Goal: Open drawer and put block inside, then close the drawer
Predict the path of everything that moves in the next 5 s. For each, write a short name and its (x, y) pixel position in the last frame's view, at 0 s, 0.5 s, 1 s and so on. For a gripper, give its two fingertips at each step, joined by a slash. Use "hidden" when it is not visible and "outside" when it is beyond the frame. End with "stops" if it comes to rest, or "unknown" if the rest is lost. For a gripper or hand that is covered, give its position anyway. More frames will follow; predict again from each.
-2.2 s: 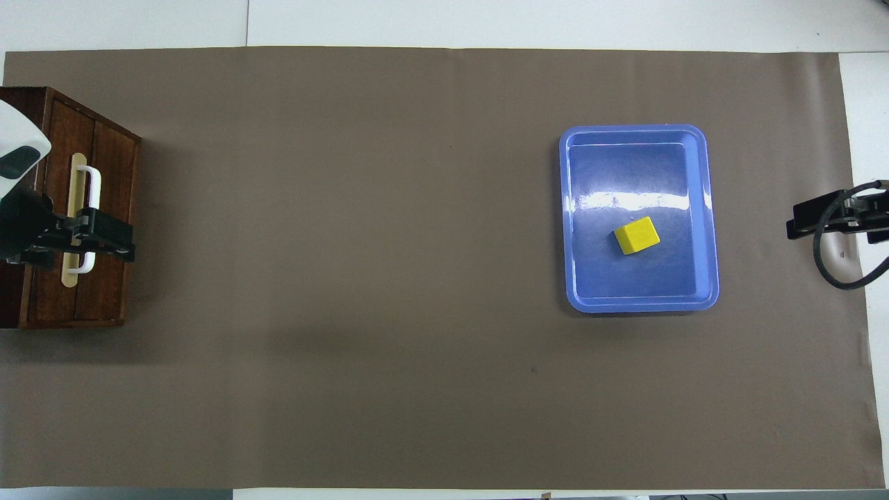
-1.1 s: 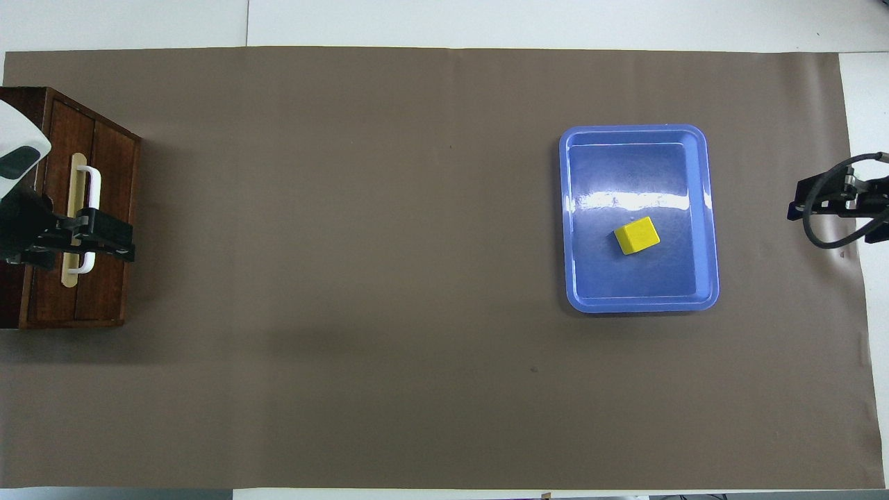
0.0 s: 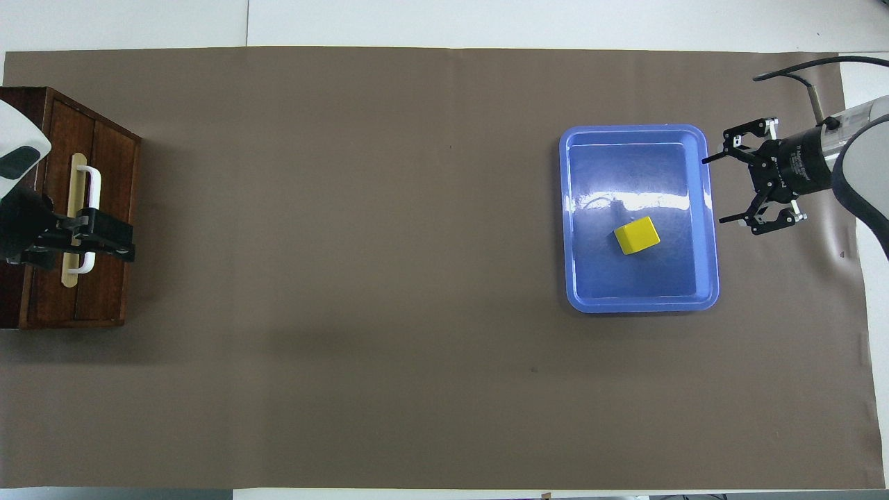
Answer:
yellow block: (636, 235) (636, 235) (636, 235) (636, 235) (636, 235) (637, 238) (638, 242) (625, 216) (588, 182) (487, 187) (422, 198)
wooden drawer with white handle: (31, 212) (31, 212) (31, 212) (31, 212) (31, 212) (32, 212) (52, 212) (89, 210) (107, 210) stops
robot's left gripper: (122, 251)/(44, 259) (122, 251)/(45, 259) (125, 247)/(48, 255) (126, 222)/(48, 221) (143, 212)/(75, 206) (145, 207)/(82, 201) (188, 201)/(127, 199) (241, 206)/(182, 204) (254, 213)/(195, 210) (247, 184)/(182, 197) (261, 149)/(235, 207)
robot's right gripper: (723, 217)/(707, 163) (682, 230)/(666, 183) (669, 242)/(649, 198) (657, 254)/(635, 211) (654, 259)/(633, 217) (646, 257)/(632, 227) (644, 254)/(632, 228) (641, 230)/(630, 203) (568, 198)/(560, 168) (466, 206)/(462, 175) (432, 217)/(429, 185)

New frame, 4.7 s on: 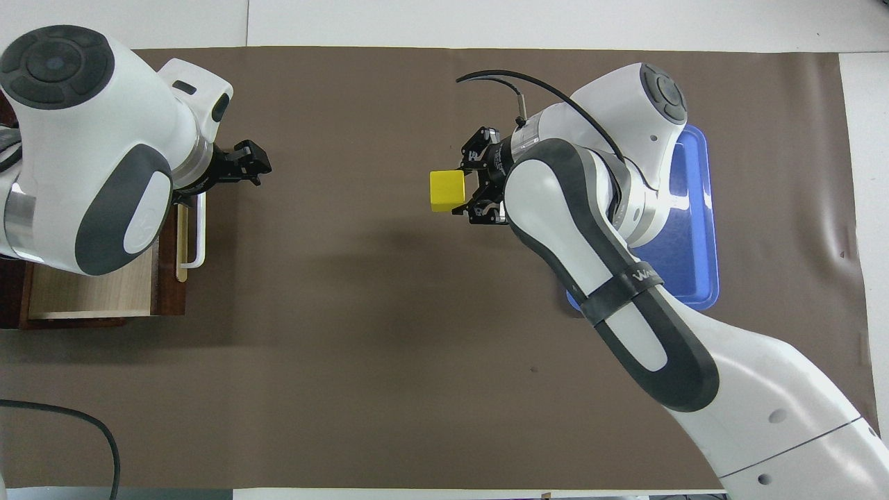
yellow block: (447, 190) (409, 202) (391, 202) (388, 203) (386, 204) (386, 203) (349, 190) (236, 178) (128, 169) (105, 177) (107, 192)
robot's left gripper: (253, 168)/(195, 199) (272, 143)/(261, 204) (365, 165)/(362, 223) (372, 175)/(371, 232) (372, 190)/(373, 222) (372, 189)/(373, 221) (339, 177)/(341, 211) (192, 144)/(190, 183) (117, 152)/(112, 189) (86, 165)/(85, 199) (111, 185)/(110, 217)
robot's right gripper: (450, 212)/(446, 181) (421, 221)/(417, 189) (402, 220)/(398, 188) (397, 220)/(393, 187) (395, 223)/(391, 191) (395, 222)/(391, 190) (429, 210)/(425, 158) (578, 188)/(554, 133) (771, 181)/(712, 145) (870, 193)/(792, 178) (848, 220)/(773, 221)

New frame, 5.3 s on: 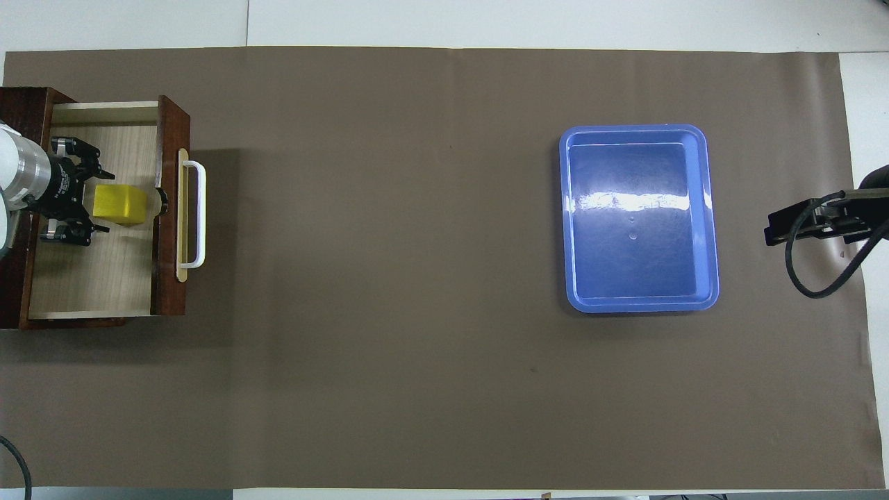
yellow block: (119, 204) (119, 204) (115, 204) (87, 206) hidden hidden hidden hidden hidden hidden hidden
wooden drawer with white handle: (108, 210) (108, 210) (105, 210) (86, 210) (46, 212) (31, 212) stops
robot's left gripper: (100, 178)/(96, 224) (157, 153)/(153, 213) (174, 171)/(170, 227) (142, 168)/(139, 224) (67, 165)/(63, 222) (55, 166)/(49, 223) (58, 170)/(25, 228) (116, 216)/(50, 256) (126, 224)/(54, 247) (117, 225)/(41, 239) (137, 232)/(64, 242)

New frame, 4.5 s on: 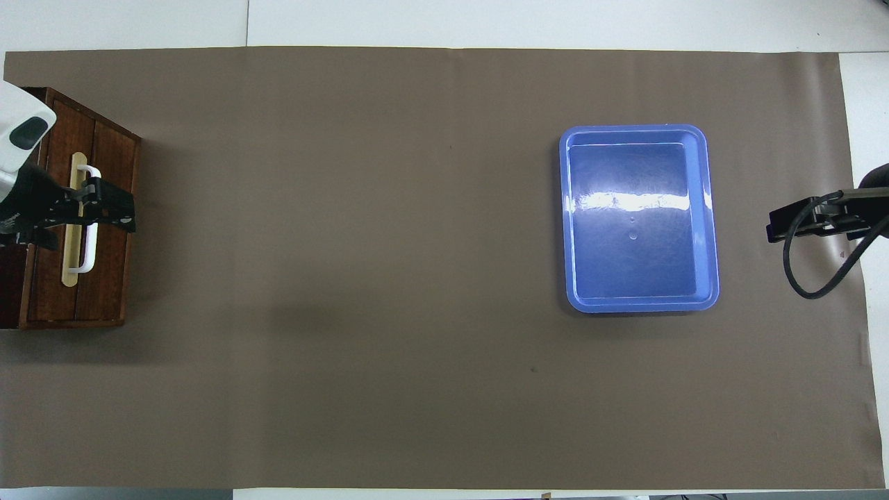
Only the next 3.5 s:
robot's left gripper: (119, 224)/(43, 239) (137, 231)/(63, 241) (134, 240)/(58, 249) (145, 242)/(69, 249) (142, 242)/(66, 249) (133, 239)/(56, 247) stops

